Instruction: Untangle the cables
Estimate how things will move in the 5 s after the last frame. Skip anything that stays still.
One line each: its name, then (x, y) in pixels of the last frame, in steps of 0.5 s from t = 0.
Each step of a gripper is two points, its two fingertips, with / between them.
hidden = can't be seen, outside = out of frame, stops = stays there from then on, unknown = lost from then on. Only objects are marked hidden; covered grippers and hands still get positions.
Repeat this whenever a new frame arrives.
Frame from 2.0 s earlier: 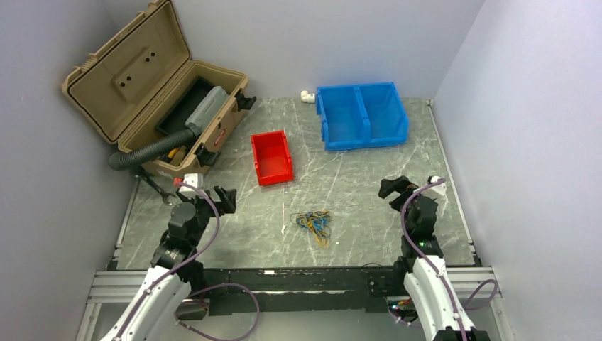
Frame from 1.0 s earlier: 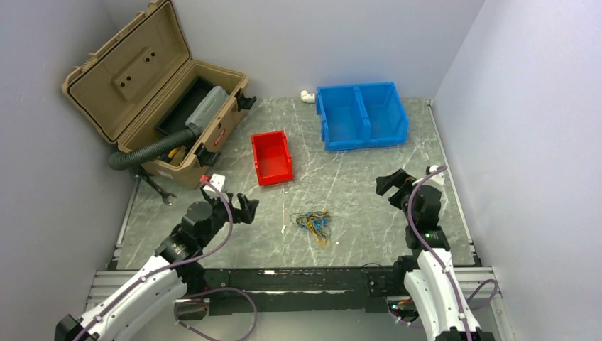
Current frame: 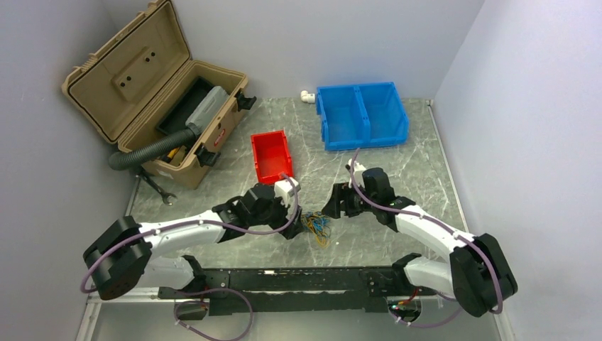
tangle of blue, yellow and black cables: (314, 225) (314, 227) (312, 219) (311, 211) (309, 204) (309, 197) (308, 192) (309, 196) (312, 200) (320, 193) (325, 191)
robot's left gripper: (288, 214)/(304, 229) (294, 211)/(307, 226) (293, 198)/(306, 216) (289, 181)/(303, 198) (298, 191)/(309, 203) (303, 197)/(303, 197) (296, 189)/(296, 189) (298, 193)/(298, 193) (305, 200)/(305, 200) (302, 190)/(302, 190) (292, 185)/(292, 185)
robot's right gripper: (322, 211)/(337, 208) (313, 225)/(324, 222) (318, 220)/(318, 220) (315, 201)/(315, 201) (317, 200)/(317, 199) (328, 194)/(328, 194) (362, 190)/(363, 190) (320, 195)/(342, 191) (312, 201)/(320, 198) (343, 187)/(344, 187) (373, 187)/(374, 187)

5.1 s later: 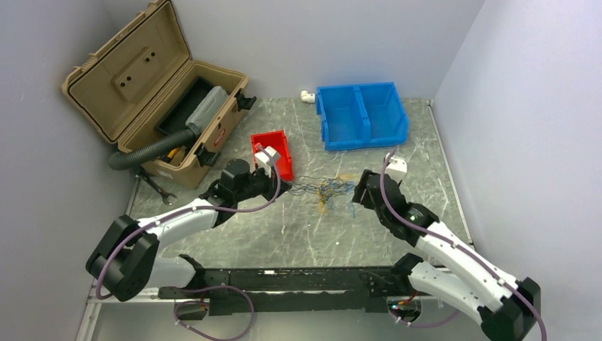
tangle of blue, yellow and black cables: (326, 190) (313, 197) (311, 198) (313, 196) (322, 185) (325, 190) (323, 194) (313, 198) (311, 199) (309, 200) (305, 208)
robot's left gripper: (291, 186)/(291, 186) (295, 192)/(295, 192) (296, 192)/(296, 192) (295, 192)/(295, 192) (289, 187)/(289, 187) (274, 180)/(274, 180) (276, 183)/(287, 191) (284, 187)/(295, 201) (297, 191)/(307, 211) (306, 200)/(306, 200) (306, 200)/(306, 200)
robot's right gripper: (356, 188)/(374, 192) (323, 195)/(344, 190) (321, 201)/(341, 197) (329, 204)/(331, 204) (354, 182)/(354, 182) (380, 183)/(380, 184) (348, 181)/(349, 181) (324, 187)/(325, 187) (317, 183)/(317, 183) (315, 180)/(316, 180) (320, 189)/(339, 184)

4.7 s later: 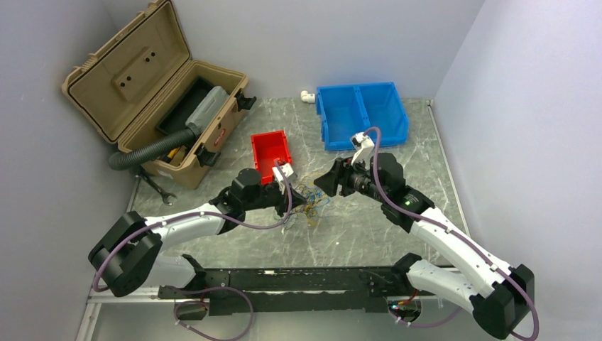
tangle of blue, yellow and black cables: (307, 202) (303, 215) (303, 215) (303, 215) (302, 214) (300, 211) (298, 207) stops
robot's left gripper: (306, 201)/(306, 201) (306, 199)/(306, 199) (306, 200)/(306, 200) (305, 201)/(305, 201) (305, 201)/(305, 201) (299, 194)/(299, 194) (284, 185)/(284, 185) (277, 185)/(277, 185) (291, 191)/(293, 192) (293, 194)/(302, 202) (300, 203)/(301, 203)
robot's right gripper: (315, 181)/(328, 177) (325, 204)/(344, 200) (322, 218)/(339, 215) (314, 224)/(329, 221) (306, 220)/(319, 218) (323, 205)/(323, 205) (359, 204)/(359, 204) (379, 199)/(380, 199) (328, 196)/(345, 195) (313, 199)/(326, 201) (310, 205)/(318, 208)

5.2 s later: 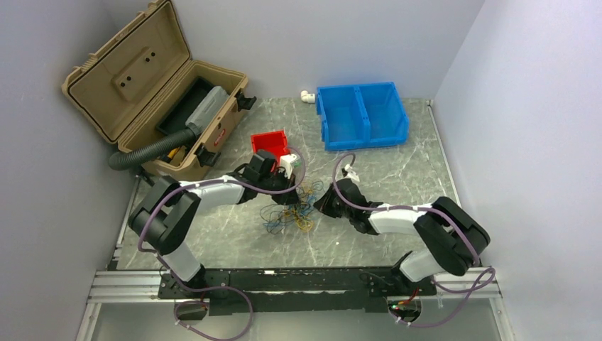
tangle of blue, yellow and black cables: (295, 209) (297, 202) (303, 195) (303, 199) (304, 202) (305, 204) (307, 206) (318, 204) (327, 203) (320, 200) (314, 198)
robot's left gripper: (300, 202)/(300, 202) (284, 192)/(284, 192) (289, 189)/(289, 189) (297, 194)/(297, 194) (300, 197)/(300, 197) (302, 199)/(302, 199) (305, 200)/(305, 200) (303, 198)/(303, 198) (297, 198)/(297, 198) (272, 183)/(272, 183) (272, 183)/(272, 183)
robot's right gripper: (315, 204)/(315, 204) (368, 195)/(368, 195) (379, 192)/(387, 197) (337, 196)/(355, 197) (317, 210)/(335, 207) (309, 210)/(326, 205) (300, 212)/(312, 205) (323, 196)/(324, 196) (376, 210)/(377, 210) (392, 207)/(392, 207) (388, 201)/(388, 202)

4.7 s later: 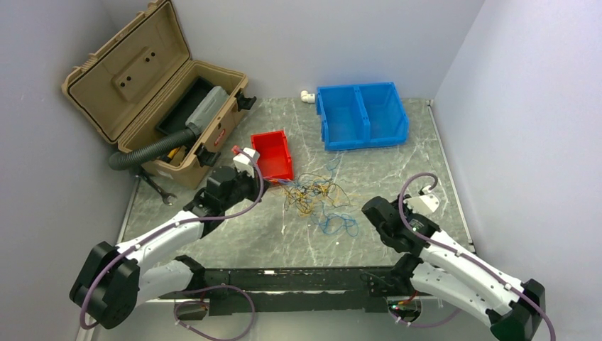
tangle of blue, yellow and black cables: (315, 198) (313, 198) (311, 198) (310, 199) (305, 198) (302, 197) (302, 197) (303, 198) (305, 198) stops
robot's left gripper: (270, 182)/(270, 182) (274, 183)/(274, 183) (270, 181)/(270, 181) (272, 181)/(272, 181) (275, 186)/(275, 186) (272, 181)/(285, 189) (272, 181)/(289, 190) (293, 194)/(293, 194) (299, 195)/(299, 195) (302, 203)/(302, 203) (303, 206)/(303, 206)
robot's right gripper: (393, 204)/(393, 204) (389, 204)/(389, 204) (395, 203)/(395, 203) (377, 200)/(377, 200) (337, 202)/(358, 202) (313, 203)/(333, 200) (300, 203)/(319, 199) (291, 204)/(309, 201) (307, 205)/(325, 199) (302, 217)/(315, 205) (303, 215)/(306, 210)

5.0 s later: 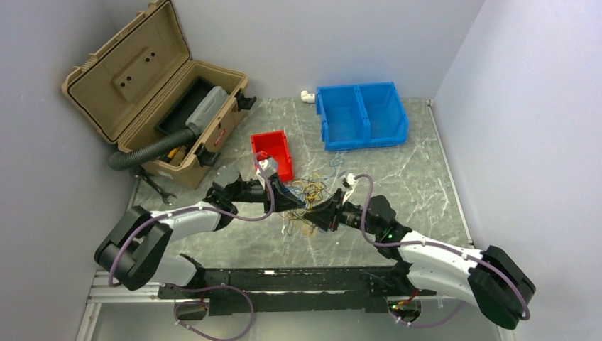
tangle of blue, yellow and black cables: (309, 200) (321, 196) (320, 195) (317, 195) (315, 195) (313, 195) (313, 195) (312, 197) (319, 197) (327, 197) (328, 197)
robot's left gripper: (303, 206)/(303, 206) (291, 190)/(291, 190) (268, 180)/(268, 180) (285, 193)/(285, 193) (290, 194)/(290, 194) (291, 195)/(291, 195) (293, 195)/(293, 195) (295, 197)/(295, 197) (294, 197)/(294, 197) (283, 190)/(283, 190) (273, 187)/(273, 187)
robot's right gripper: (303, 214)/(306, 210) (340, 194)/(340, 194) (398, 208)/(399, 209) (361, 190)/(382, 197) (332, 195)/(356, 191) (321, 197)/(343, 188) (310, 201)/(330, 191) (301, 199)/(318, 193) (324, 184)/(325, 184) (378, 188)/(379, 189) (390, 193)/(391, 194)

